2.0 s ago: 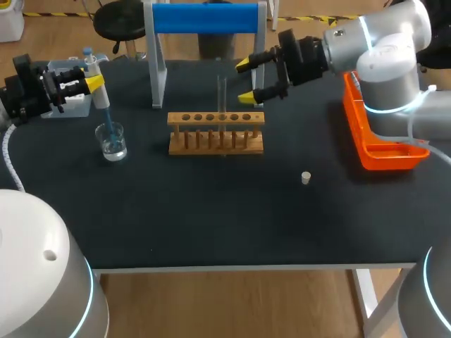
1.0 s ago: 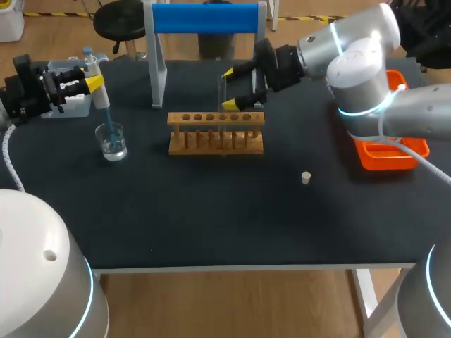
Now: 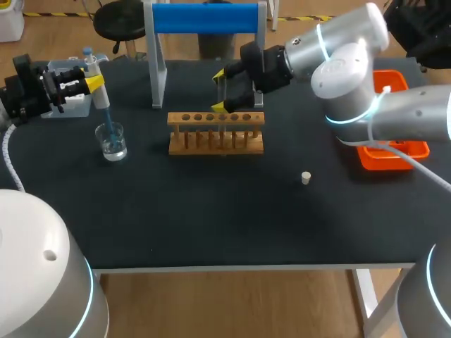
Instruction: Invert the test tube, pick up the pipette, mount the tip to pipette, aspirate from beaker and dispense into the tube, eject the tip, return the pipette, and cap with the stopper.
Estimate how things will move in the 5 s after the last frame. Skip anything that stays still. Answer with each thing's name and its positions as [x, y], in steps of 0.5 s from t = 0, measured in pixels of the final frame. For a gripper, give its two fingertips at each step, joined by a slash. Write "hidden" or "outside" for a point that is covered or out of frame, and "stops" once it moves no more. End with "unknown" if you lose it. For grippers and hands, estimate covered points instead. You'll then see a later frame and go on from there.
white pipette with blue tip: [99, 91] [99, 91] [99, 91] [99, 91] [99, 91] [99, 91] [99, 91] [98, 75] [115, 43] [153, 22] [180, 7]
robot's left gripper: [99, 70]/[102, 76] [99, 70]/[102, 76] [99, 70]/[102, 76] [99, 70]/[102, 76] [99, 70]/[102, 76] [99, 70]/[102, 76] [99, 70]/[102, 76] [100, 53]/[103, 60] [118, 18]/[121, 26] outside/[163, 1] outside

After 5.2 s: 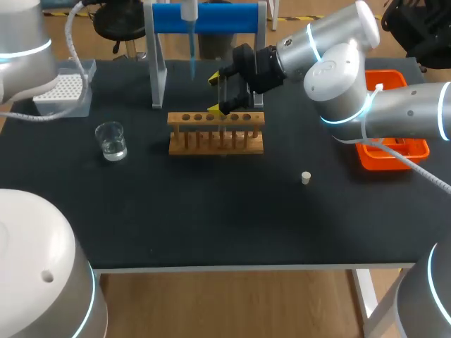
white pipette with blue tip: [188, 2] [190, 0] [191, 0] [203, 1] [214, 0] [218, 0] [218, 1] stops

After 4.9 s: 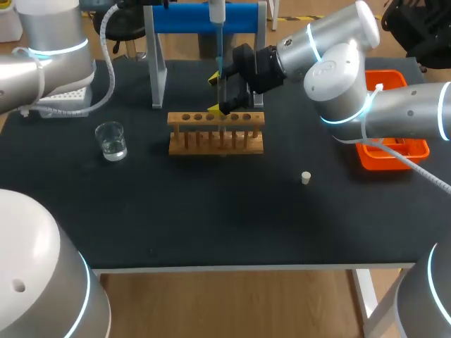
white pipette with blue tip: [217, 4] [219, 5] [221, 8] [219, 7] [220, 9] [222, 12] [222, 14] [223, 17] [223, 19] stops
robot's left gripper: outside outside outside outside outside outside outside outside outside stops

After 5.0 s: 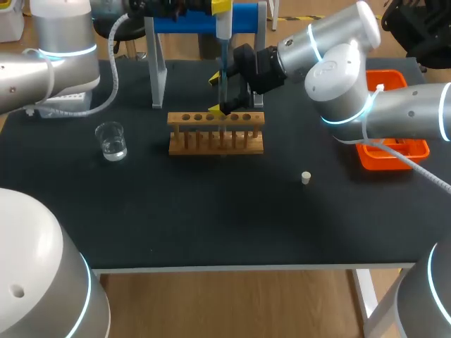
white pipette with blue tip: [224, 20] [224, 21] [224, 22] [224, 24] [224, 26] [223, 28] [223, 29] stops
robot's left gripper: outside/[232, 1] outside/[232, 2] outside/[233, 3] outside/[233, 6] [235, 2]/[233, 9] [234, 3]/[232, 10] [232, 6]/[231, 13] stops

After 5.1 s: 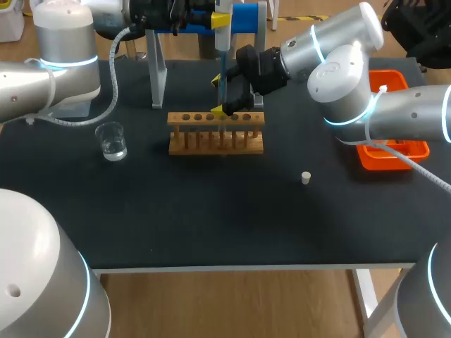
robot's right gripper: [211, 112]/[211, 87] [211, 112]/[211, 87] [216, 113]/[216, 88] [234, 110]/[235, 85] [250, 98]/[253, 73] [268, 71]/[273, 42] [275, 44]/[282, 15] [275, 3]/outside outside outside outside

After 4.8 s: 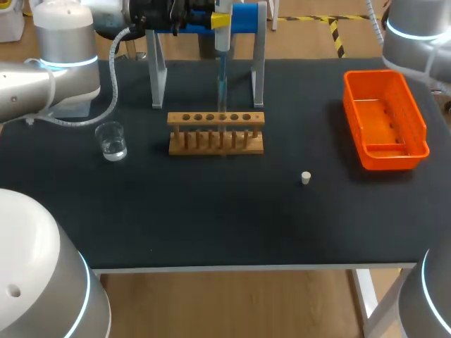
robot's right gripper: outside outside outside outside outside outside outside outside outside outside [288, 38]/[282, 4]

